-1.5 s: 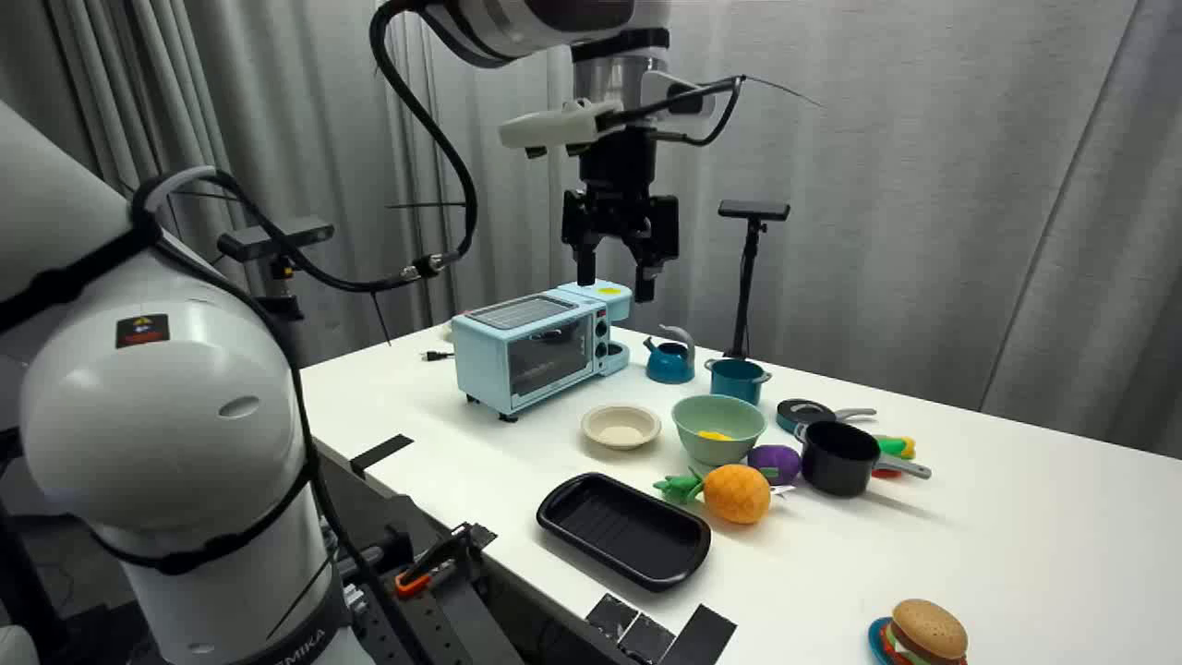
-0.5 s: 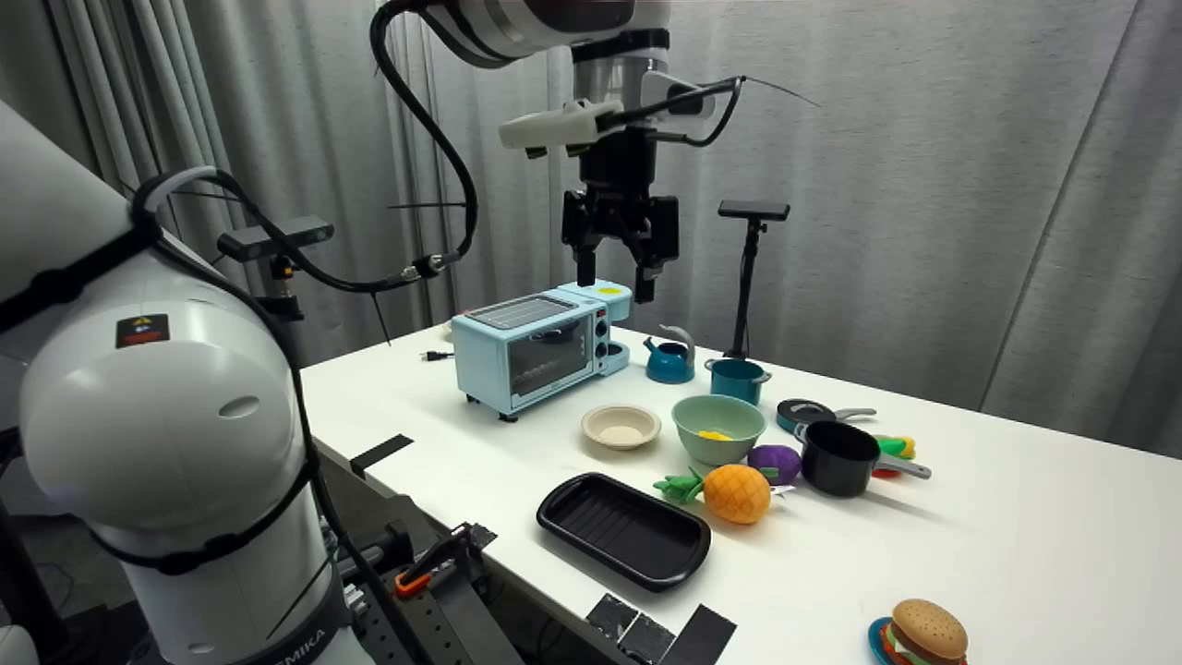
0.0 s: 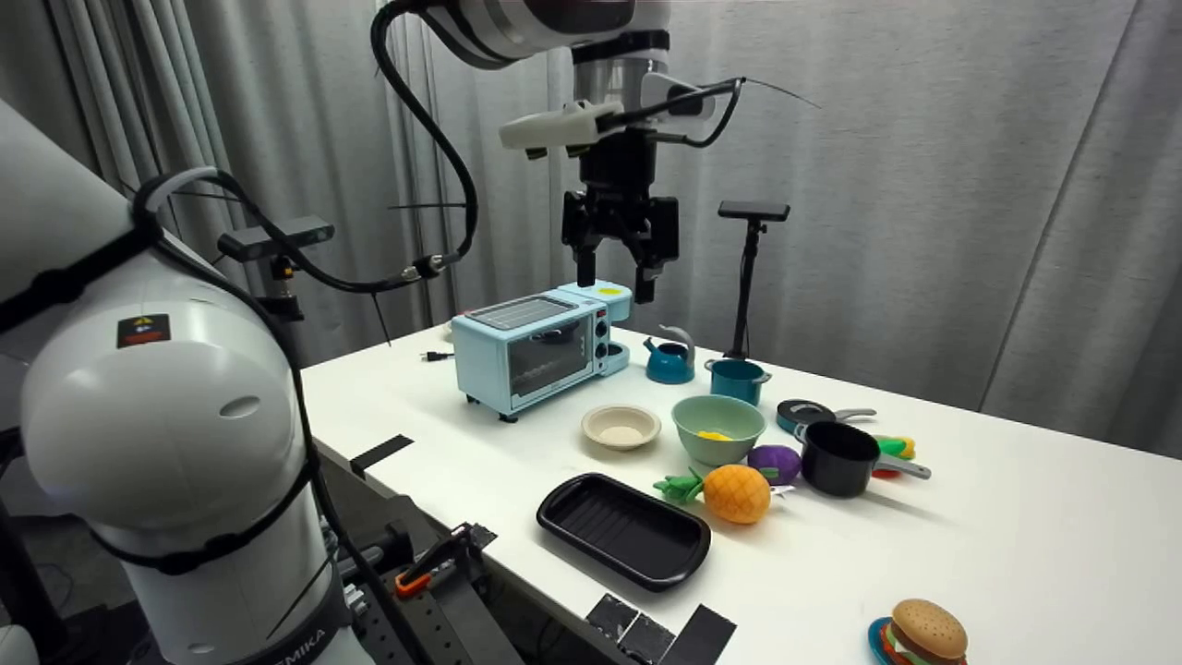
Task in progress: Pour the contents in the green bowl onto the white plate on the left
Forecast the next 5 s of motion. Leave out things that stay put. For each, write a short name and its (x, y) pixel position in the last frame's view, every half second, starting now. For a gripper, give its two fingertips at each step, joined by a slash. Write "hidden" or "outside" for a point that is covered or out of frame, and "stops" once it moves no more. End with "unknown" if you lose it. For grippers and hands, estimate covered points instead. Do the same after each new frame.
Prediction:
gripper: (645, 300)/(591, 287) (656, 314)/(603, 300) (705, 331)/(650, 317) (739, 358)/(687, 343) (760, 378)/(709, 362) (760, 381)/(710, 365) (758, 393)/(709, 376) (758, 410)/(712, 393) (769, 420)/(725, 403) (775, 428)/(730, 412) (774, 431)/(730, 414)

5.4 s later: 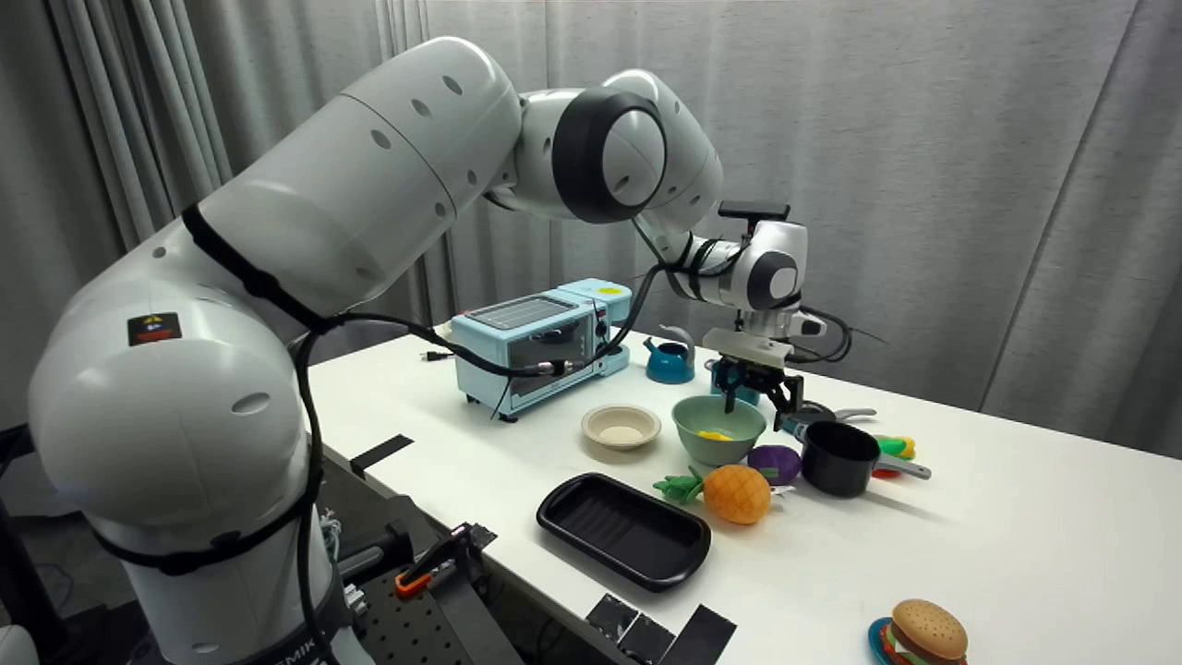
green bowl: (718, 429) (718, 429) (718, 429) (717, 429) (710, 427) (705, 412) (700, 396) (696, 378) (682, 364) (663, 362) (659, 363)
pile of yellow toy fries: (715, 438) (715, 438) (715, 438) (713, 438) (708, 436) (704, 422) (701, 405) (698, 387) (688, 371) (666, 372) (662, 375)
single yellow toy fry: (711, 436) (711, 436) (711, 436) (709, 436) (704, 434) (701, 420) (697, 403) (694, 385) (684, 371) (663, 372) (657, 377)
gripper: (777, 429)/(732, 413) (777, 429)/(733, 413) (777, 430)/(733, 414) (766, 440)/(736, 429) (749, 447)/(744, 445) (750, 436)/(746, 435) (749, 417)/(745, 416) (741, 388)/(736, 386) (729, 368)/(724, 367) (704, 363)/(700, 363) (690, 359)/(685, 360)

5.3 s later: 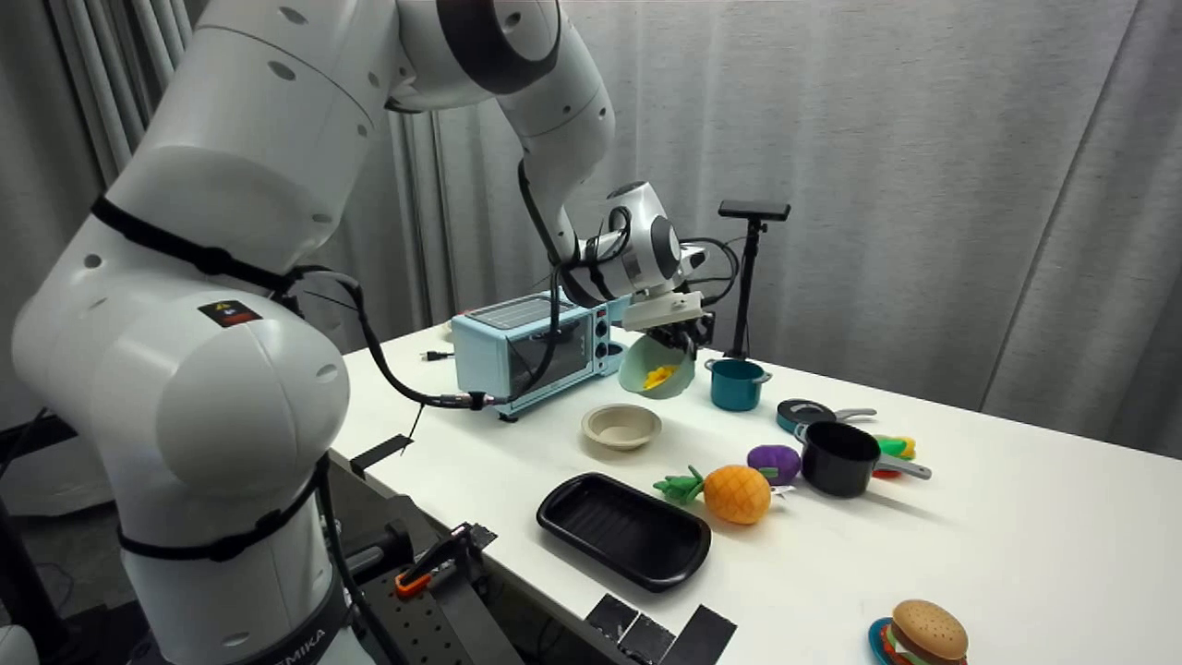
green bowl: (658, 364) (658, 361) (655, 350) (652, 336) (649, 323) (659, 331) (667, 337) (670, 337) (670, 334) (677, 335) (708, 349)
pile of yellow toy fries: (659, 377) (656, 377) (651, 368) (645, 356) (640, 345) (645, 357) (650, 365) (647, 380) (620, 428) stops
single yellow toy fry: (654, 381) (651, 381) (646, 371) (641, 359) (636, 347) (635, 360) (598, 416) (540, 491) (537, 502) stops
gripper: (696, 358)/(691, 358) (695, 352)/(691, 353) (694, 333)/(690, 335) (684, 304)/(680, 306) (671, 295)/(668, 298) (677, 301)/(674, 304) (684, 307)/(681, 311) (685, 304)/(682, 307) (684, 299)/(682, 302) (684, 297)/(682, 301) (702, 306)/(699, 309)

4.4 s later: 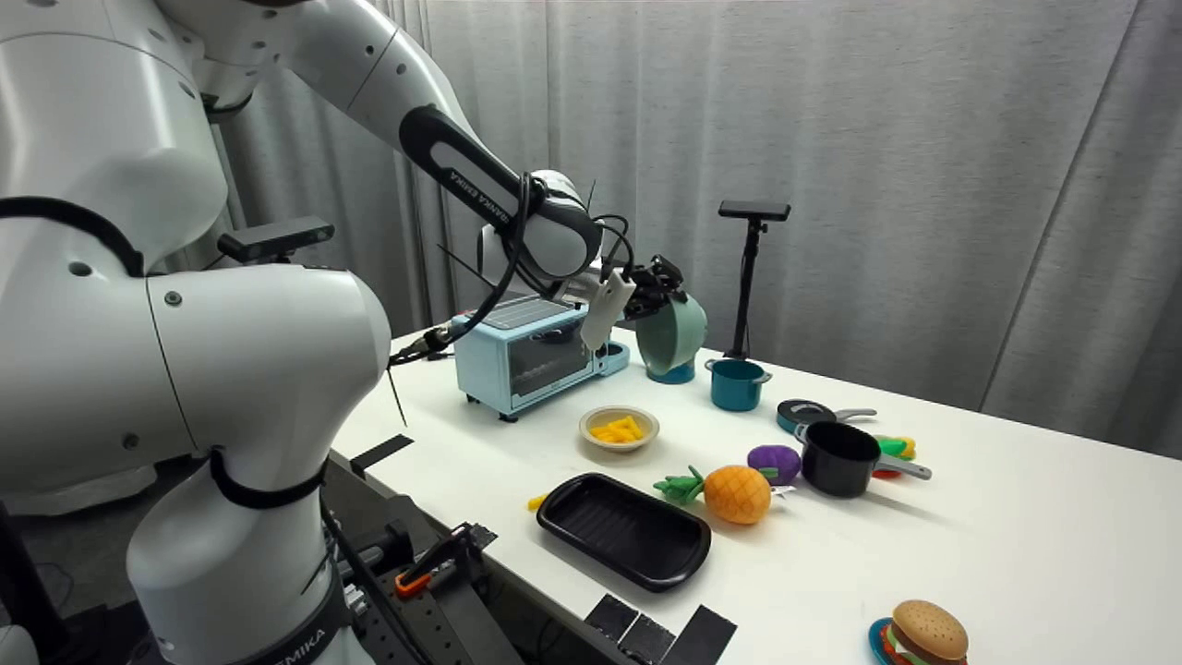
green bowl: (670, 332) (702, 346) (733, 360) (733, 371) (716, 376) (715, 387) (715, 396) (718, 413) (721, 422) stops
gripper: (684, 297)/(681, 301) (693, 303)/(690, 306) (758, 331)/(754, 334) (759, 363)/(755, 364) (739, 376)/(736, 375) (748, 399)/(745, 397) (741, 402)/(738, 400) (752, 441)/(749, 439) (741, 436)/(738, 433) (758, 445)/(747, 436) (758, 447)/(731, 426)

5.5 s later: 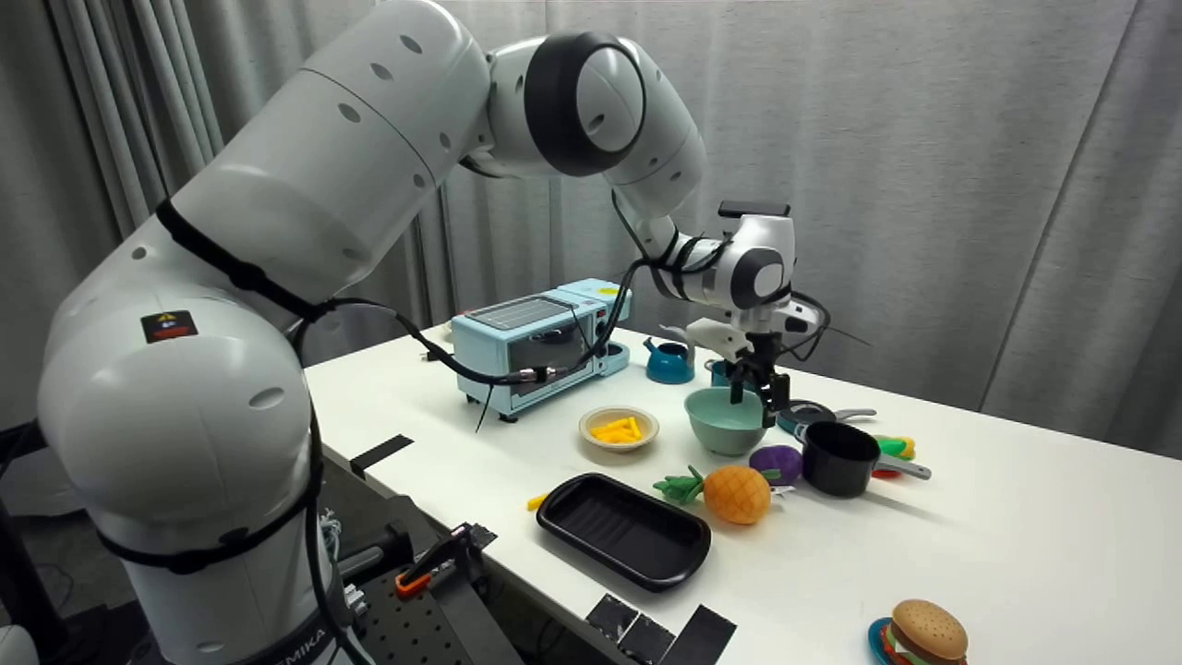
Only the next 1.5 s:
gripper: (767, 426)/(738, 405) (774, 390)/(742, 370) (770, 361)/(734, 343) (760, 354)/(721, 336)

